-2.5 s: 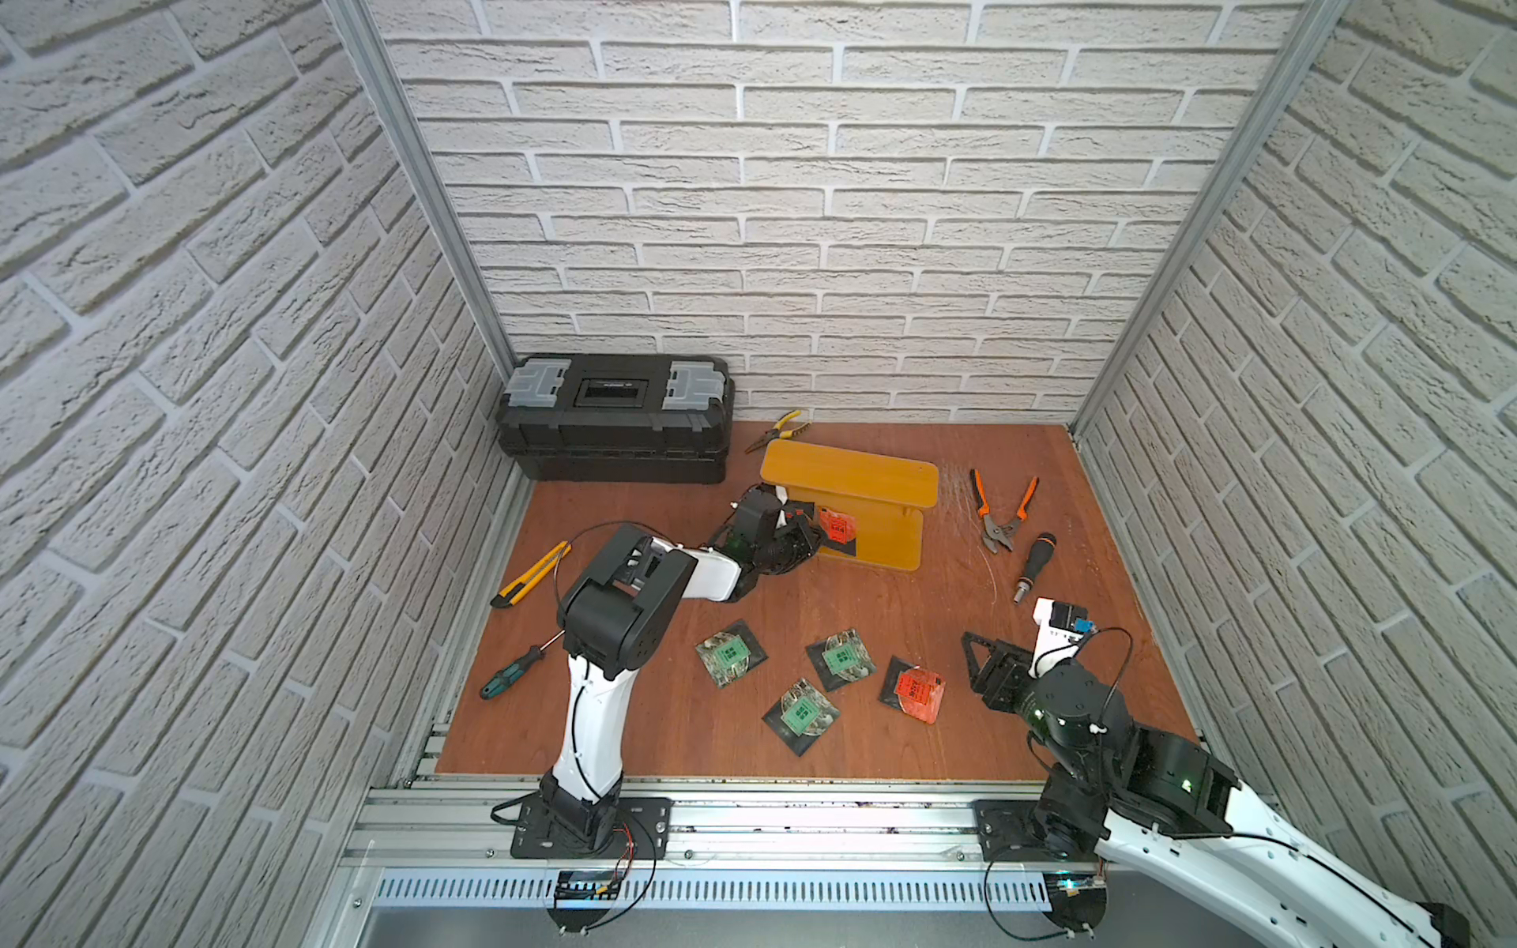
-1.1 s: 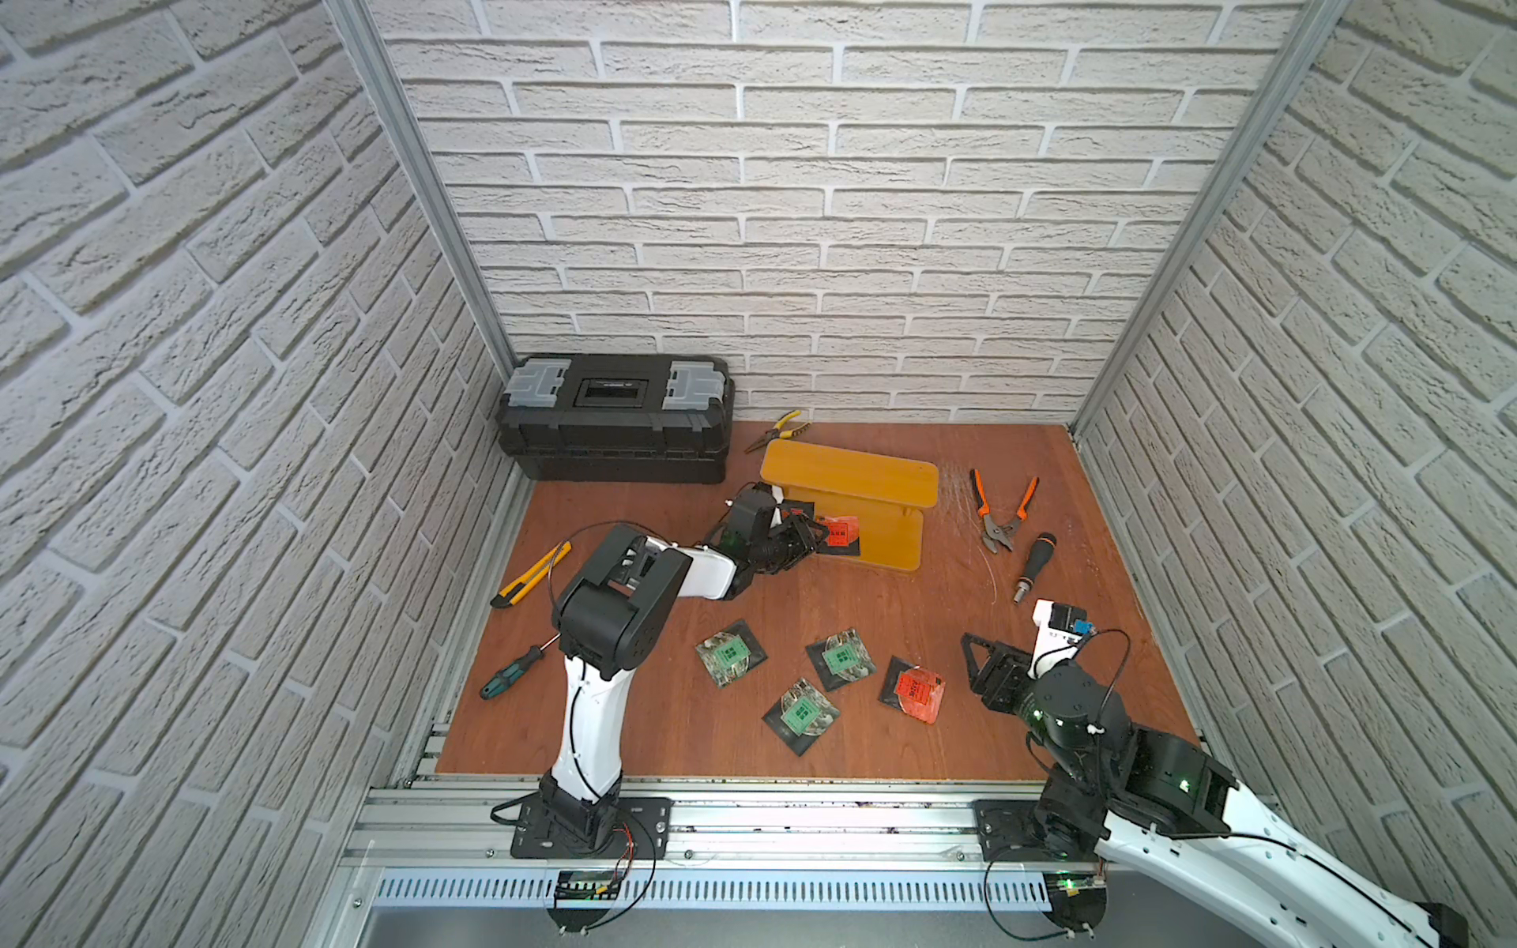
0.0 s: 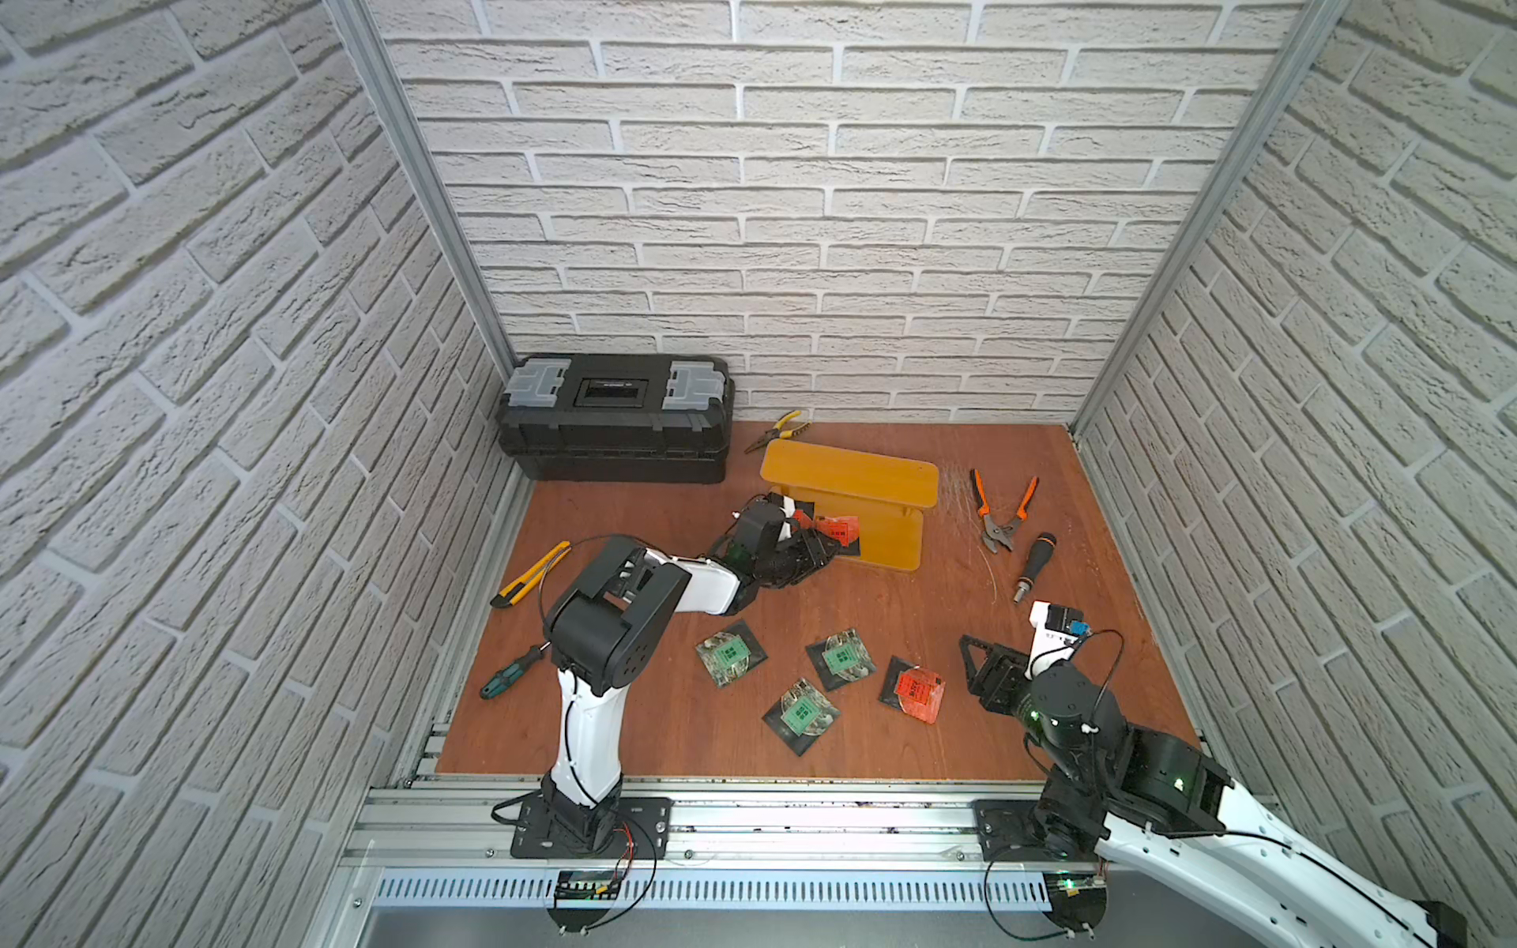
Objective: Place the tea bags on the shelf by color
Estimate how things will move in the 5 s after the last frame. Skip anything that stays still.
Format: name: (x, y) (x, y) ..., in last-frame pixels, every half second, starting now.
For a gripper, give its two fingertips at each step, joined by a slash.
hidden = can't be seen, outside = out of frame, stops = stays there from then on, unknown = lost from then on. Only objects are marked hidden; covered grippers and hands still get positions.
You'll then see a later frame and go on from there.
red tea bag: (913, 692) (913, 692) (913, 692) (913, 692) (913, 692) (913, 692) (913, 692) (907, 686) (896, 676) stops
robot's left gripper: (823, 557)/(841, 546) (824, 559)/(842, 548) (819, 554)/(836, 543) (818, 554)/(835, 542) (797, 574)/(826, 557) (782, 590)/(821, 580) (801, 610)/(844, 614) (815, 629)/(860, 637) (824, 643)/(868, 653) (835, 646)/(877, 657) (854, 659)/(897, 676)
robot's right gripper: (963, 639)/(993, 648) (964, 639)/(994, 647) (965, 639)/(994, 648) (964, 640)/(994, 648) (932, 664)/(967, 669) (913, 689)/(950, 697) (911, 699)/(947, 712) (903, 692)/(937, 705) (892, 669)/(925, 681) (888, 659)/(920, 669) (905, 661)/(937, 671)

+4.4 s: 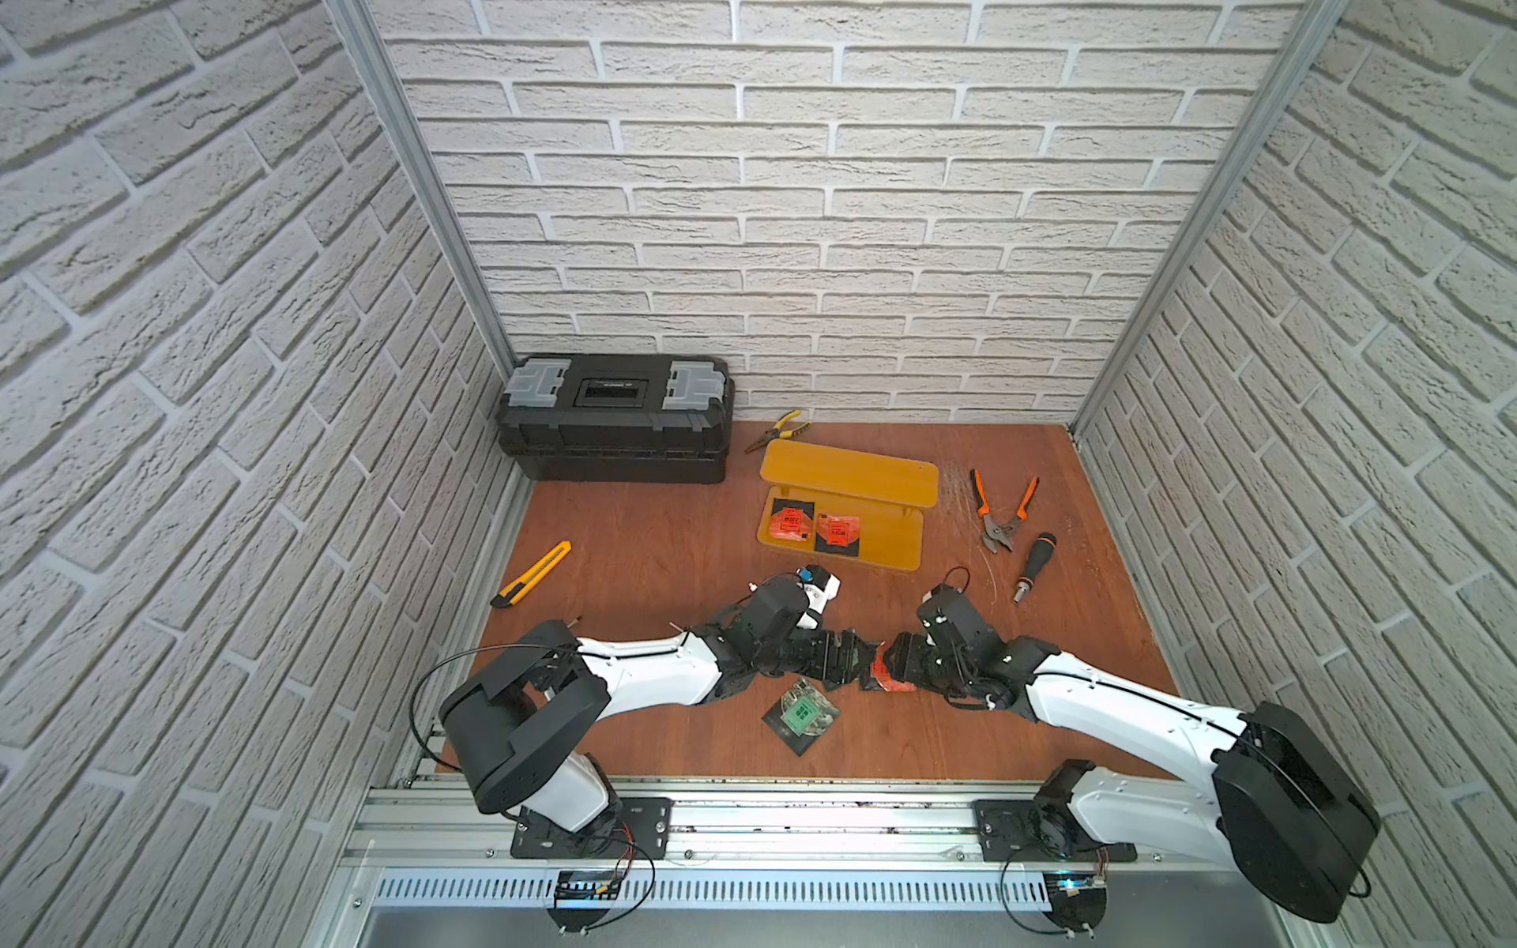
robot's left gripper: (832, 646)/(875, 658) (854, 654)/(897, 671) (847, 676)/(891, 693) (858, 679)/(902, 697) (874, 680)/(917, 699) (889, 676)/(931, 694) (880, 666)/(922, 681) (874, 646)/(916, 657) stops
robot's right gripper: (885, 658)/(917, 668) (901, 659)/(933, 670) (920, 668)/(953, 680) (927, 671)/(960, 683) (933, 678)/(966, 691) (934, 682)/(967, 696) (926, 672)/(956, 686) (921, 663)/(948, 677) (917, 658)/(941, 672) (917, 656)/(937, 667) (912, 647)/(930, 658)

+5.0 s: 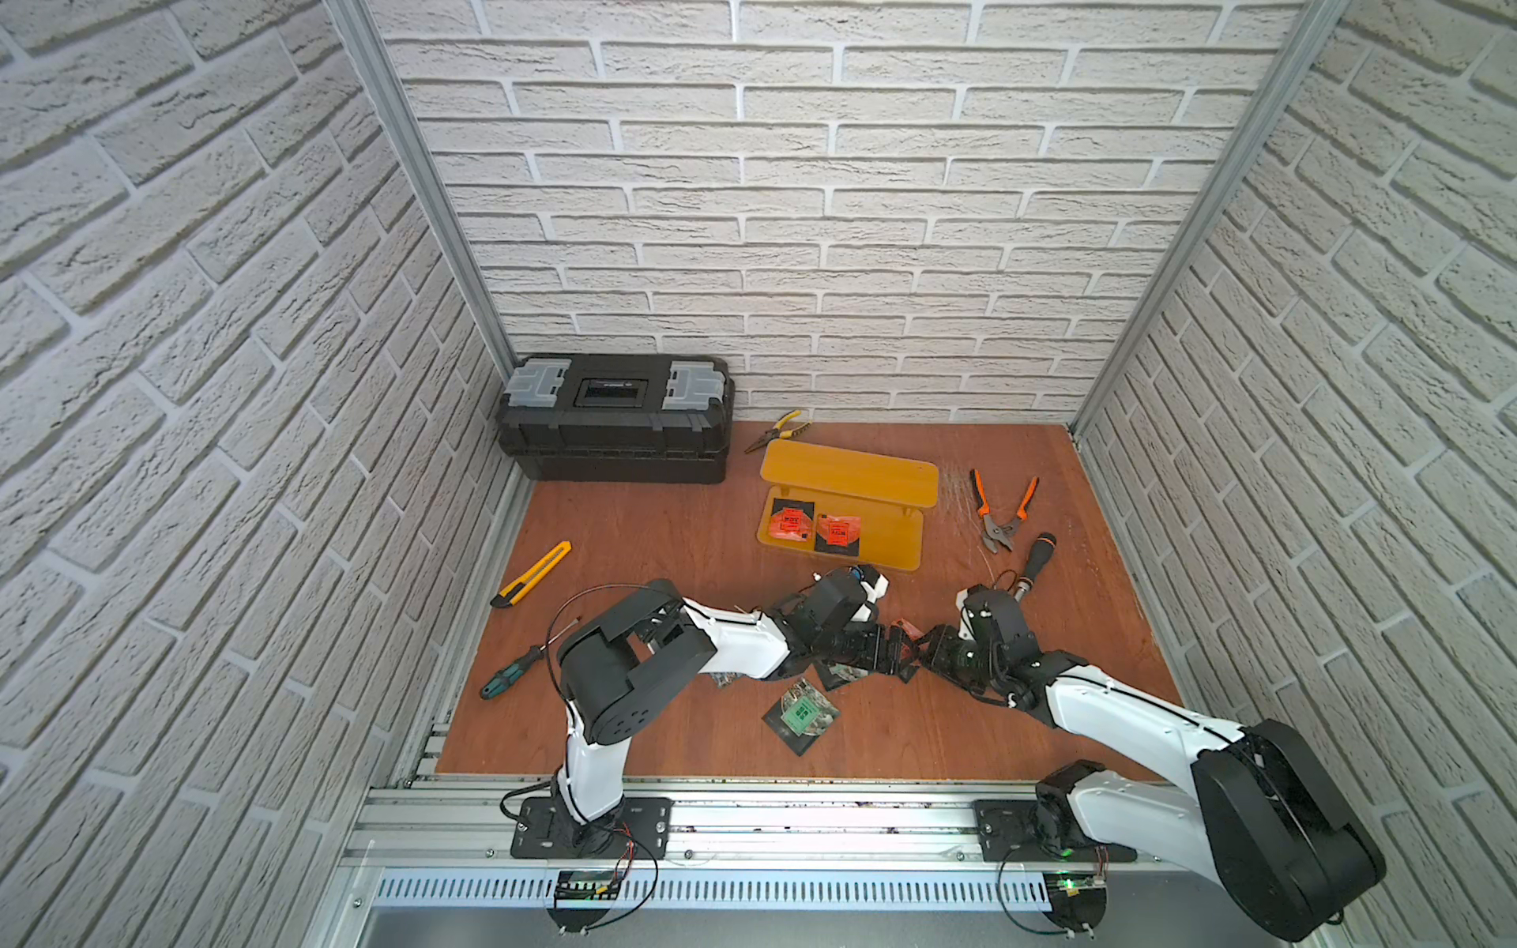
red tea bag: (905, 647) (903, 641) (903, 637) (901, 632) (904, 613) (912, 574) (910, 554) (902, 542) stops
robot's left gripper: (878, 648)/(919, 656) (876, 646)/(917, 653) (876, 645)/(916, 651) (860, 636)/(900, 637) (837, 625)/(878, 625) (807, 612)/(852, 615) (782, 615)/(830, 620) stops
robot's right gripper: (912, 647)/(929, 657) (906, 644)/(919, 652) (907, 646)/(913, 650) (908, 641)/(910, 642) (909, 619)/(910, 620) (922, 573)/(924, 574) (921, 555)/(922, 556) (913, 542)/(914, 543) stops

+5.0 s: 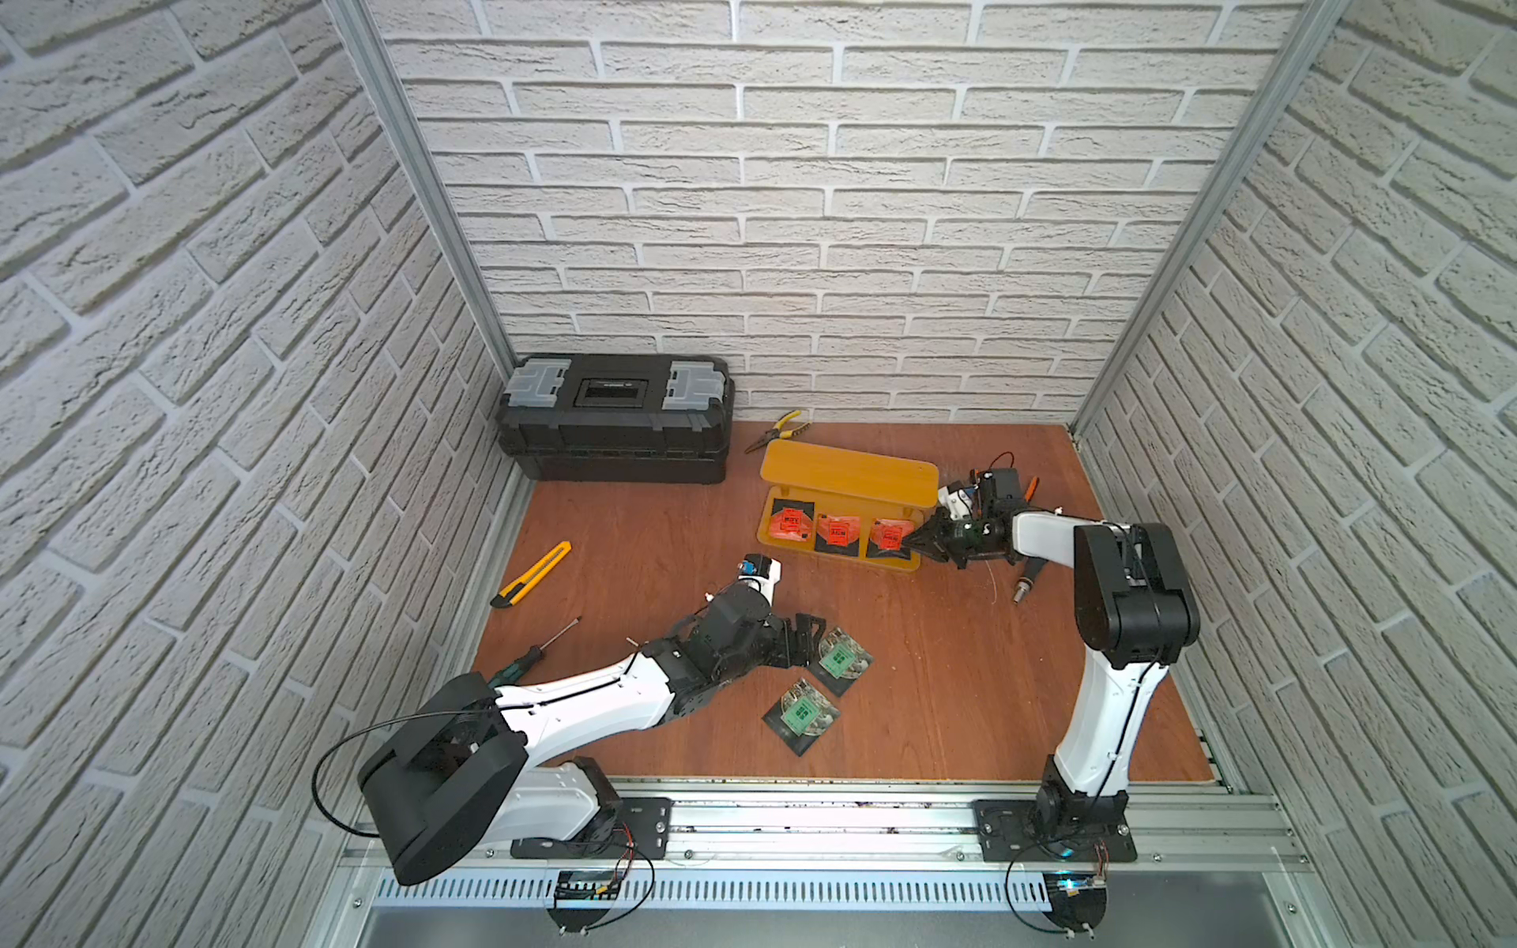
robot's right gripper: (904, 541)/(905, 543) (899, 541)/(903, 545) (897, 539)/(903, 545) (898, 538)/(905, 545) (907, 536)/(915, 544) (923, 548)/(932, 556) (929, 581)/(940, 589) (892, 638)/(905, 642) (857, 673)/(870, 676) (851, 676)/(863, 678) (847, 665)/(857, 667)

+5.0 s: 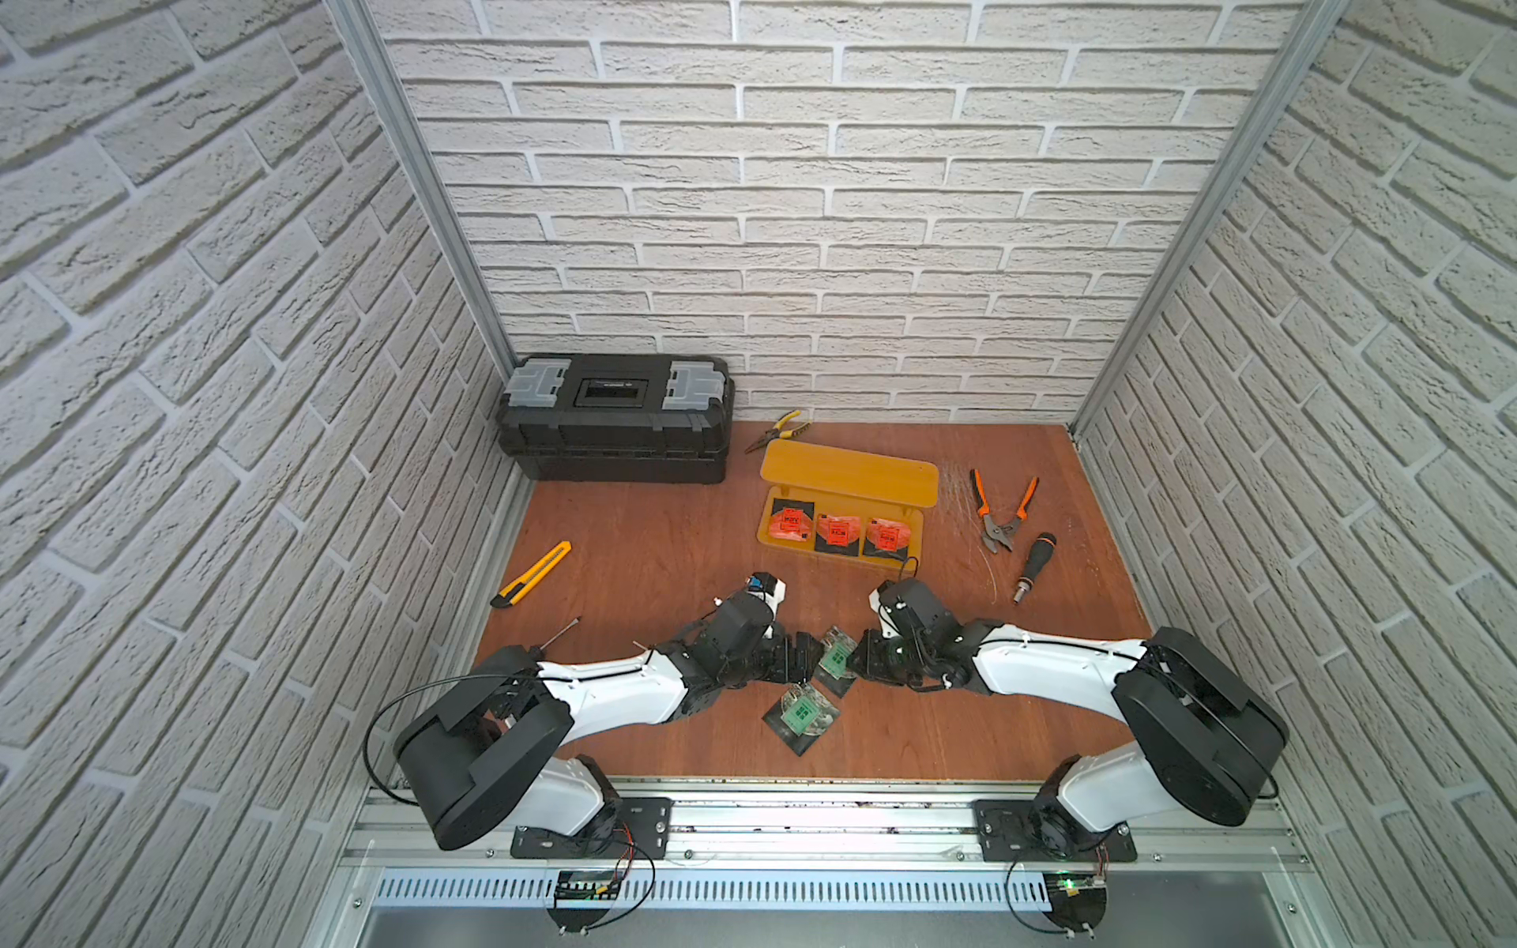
green tea bag: (837, 661) (830, 661) (830, 661) (830, 661) (830, 659) (825, 645) (805, 600) (784, 543) (778, 495) (780, 467) (786, 457)
robot's left gripper: (777, 646)/(822, 650) (785, 653)/(824, 657) (803, 653)/(831, 656) (812, 655)/(830, 656) (820, 654)/(823, 654) (820, 641)/(823, 641) (792, 603)/(795, 603) (767, 536)/(769, 536) (764, 485)/(767, 485) (771, 458)/(773, 458) (781, 448)/(784, 448)
robot's right gripper: (846, 664)/(857, 667) (839, 652)/(848, 654) (839, 653)/(848, 654) (839, 653)/(848, 654) (840, 653)/(849, 655) (844, 643)/(856, 645) (877, 626)/(891, 625) (896, 633)/(912, 631) (907, 638)/(922, 636) stops

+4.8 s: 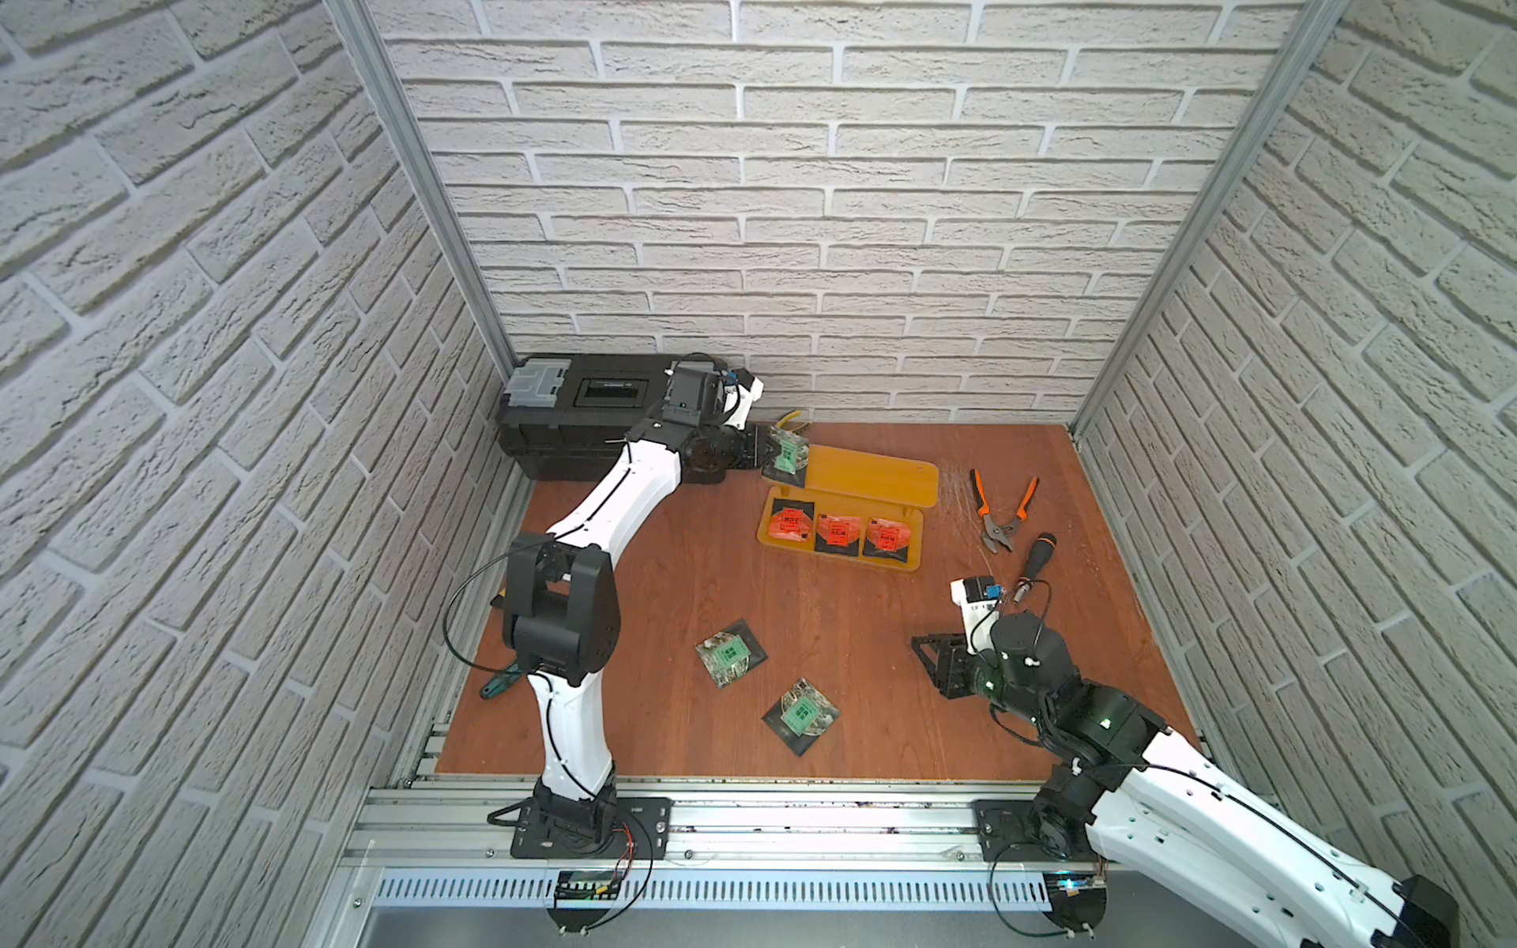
robot's left gripper: (778, 449)/(780, 449) (783, 449)/(785, 449) (783, 452)/(785, 452) (781, 451)/(789, 451) (776, 451)/(789, 451) (772, 454)/(787, 453) (753, 463)/(776, 461) (723, 519)/(766, 515) (730, 588)/(776, 596) (743, 634)/(791, 647) (737, 651)/(787, 659)
robot's right gripper: (912, 643)/(928, 641) (914, 645)/(930, 643) (914, 645)/(930, 643) (914, 645)/(930, 643) (914, 645)/(930, 643) (914, 645)/(930, 643) (911, 648)/(927, 646) (896, 656)/(912, 656) (863, 685)/(879, 684) (836, 718)/(852, 715) (815, 733)/(830, 729)

